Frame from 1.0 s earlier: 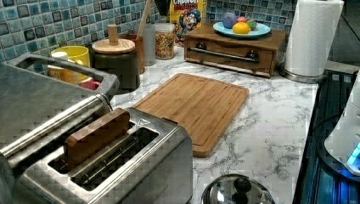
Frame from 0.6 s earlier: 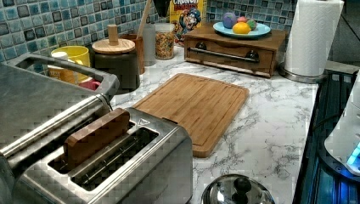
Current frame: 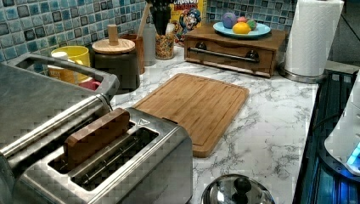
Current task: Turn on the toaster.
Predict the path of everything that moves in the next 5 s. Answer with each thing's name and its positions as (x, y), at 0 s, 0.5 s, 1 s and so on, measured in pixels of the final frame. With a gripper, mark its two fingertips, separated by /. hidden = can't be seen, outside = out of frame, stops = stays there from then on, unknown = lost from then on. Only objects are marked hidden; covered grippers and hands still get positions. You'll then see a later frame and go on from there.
black robot gripper: (160, 35)/(164, 34) (160, 62)/(165, 61) (156, 78)/(161, 78) (160, 86)/(165, 85) (167, 93)/(173, 92) (174, 107)/(179, 107) (178, 124)/(184, 124) (176, 133)/(182, 132) (179, 133)/(184, 131) (185, 141)/(190, 140) (193, 148)/(198, 146)

